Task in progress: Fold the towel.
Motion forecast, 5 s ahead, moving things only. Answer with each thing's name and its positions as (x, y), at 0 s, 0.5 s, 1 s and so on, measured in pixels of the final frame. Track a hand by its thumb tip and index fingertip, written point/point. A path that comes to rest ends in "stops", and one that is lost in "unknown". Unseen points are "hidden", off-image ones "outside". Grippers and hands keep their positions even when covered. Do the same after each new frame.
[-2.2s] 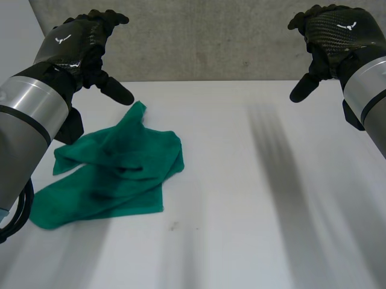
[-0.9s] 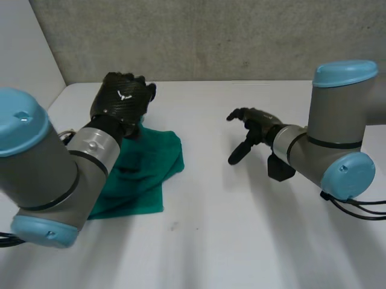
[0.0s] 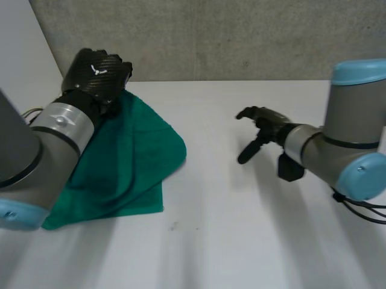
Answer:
green towel: (115, 163) (175, 130) (204, 144) (210, 190) (210, 192) (213, 141) (189, 69) (203, 139) (200, 162) (197, 165) (196, 167)
left robot hand: (116, 112)/(127, 81) (121, 134)/(129, 109) (138, 154)/(147, 119) (162, 172)/(176, 116) (175, 182)/(187, 153) (139, 108)/(141, 91) (116, 86)/(117, 67) (101, 172)/(105, 156) (145, 194)/(164, 147) (176, 197)/(187, 168) (135, 179)/(143, 155)
right robot hand: (240, 161)/(237, 118) (232, 98)/(228, 70) (234, 102)/(222, 77) (243, 149)/(217, 119) (253, 154)/(227, 122) (269, 107)/(255, 82) (262, 84)/(250, 63) (257, 179)/(240, 157) (249, 205)/(229, 178) (250, 209)/(229, 181) (264, 204)/(242, 176)

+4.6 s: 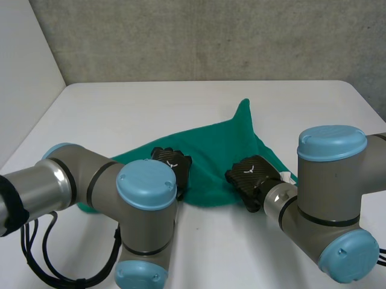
green towel: (197, 166) (195, 167) (197, 169) (198, 172) (202, 172) (199, 74) (208, 104) (206, 151) (199, 154) stops
left robot hand: (180, 197)/(188, 175) (124, 175)/(132, 151) (152, 192)/(161, 169) (181, 210)/(190, 187) (139, 179)/(146, 158) (101, 58)/(105, 45) (105, 94)/(107, 81) (92, 137)/(94, 123) (79, 135)/(81, 122) (81, 139)/(84, 125) (81, 140)/(84, 126)
right robot hand: (251, 209)/(230, 181) (268, 202)/(245, 175) (267, 207)/(243, 181) (266, 212)/(242, 186) (282, 203)/(256, 178) (287, 91)/(271, 66) (273, 131)/(261, 101) (277, 194)/(265, 160) (290, 204)/(276, 174) (286, 202)/(272, 178) (279, 193)/(270, 177)

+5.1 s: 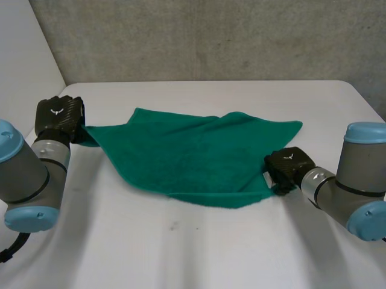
green towel: (198, 155) (198, 154) (199, 155) (202, 157) (204, 158) (209, 150) (213, 165) (215, 176) (216, 171) (227, 169) (229, 170)
left robot hand: (81, 140)/(84, 126) (84, 142)/(86, 128) (85, 146)/(88, 132) (86, 152)/(89, 138) (87, 157)/(90, 143) (69, 153)/(74, 139) (73, 164)/(81, 149) (92, 170)/(101, 145) (106, 166)/(116, 125) (113, 166)/(124, 115) (109, 166)/(118, 113)
right robot hand: (278, 191)/(270, 176) (279, 190)/(269, 173) (281, 197)/(269, 176) (285, 211)/(271, 184) (291, 211)/(281, 188) (336, 176)/(328, 161) (346, 168)/(332, 148) (332, 177)/(316, 149) (328, 183)/(315, 146) (346, 180)/(338, 151) (290, 152)/(273, 129)

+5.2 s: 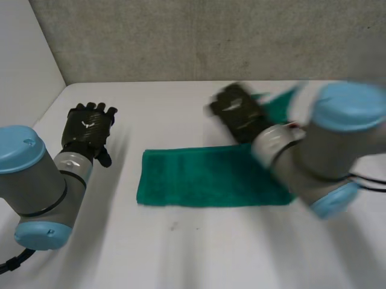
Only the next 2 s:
green towel: (223, 170) (199, 178) (196, 178) (193, 179) (191, 179)
left robot hand: (107, 164)/(114, 110) (143, 159)/(153, 101) (154, 171)/(161, 116) (166, 184)/(170, 130) (175, 194)/(177, 141)
right robot hand: (240, 137)/(213, 110) (235, 182)/(213, 135) (228, 185)/(209, 139) (220, 188)/(205, 143) (214, 190)/(201, 146)

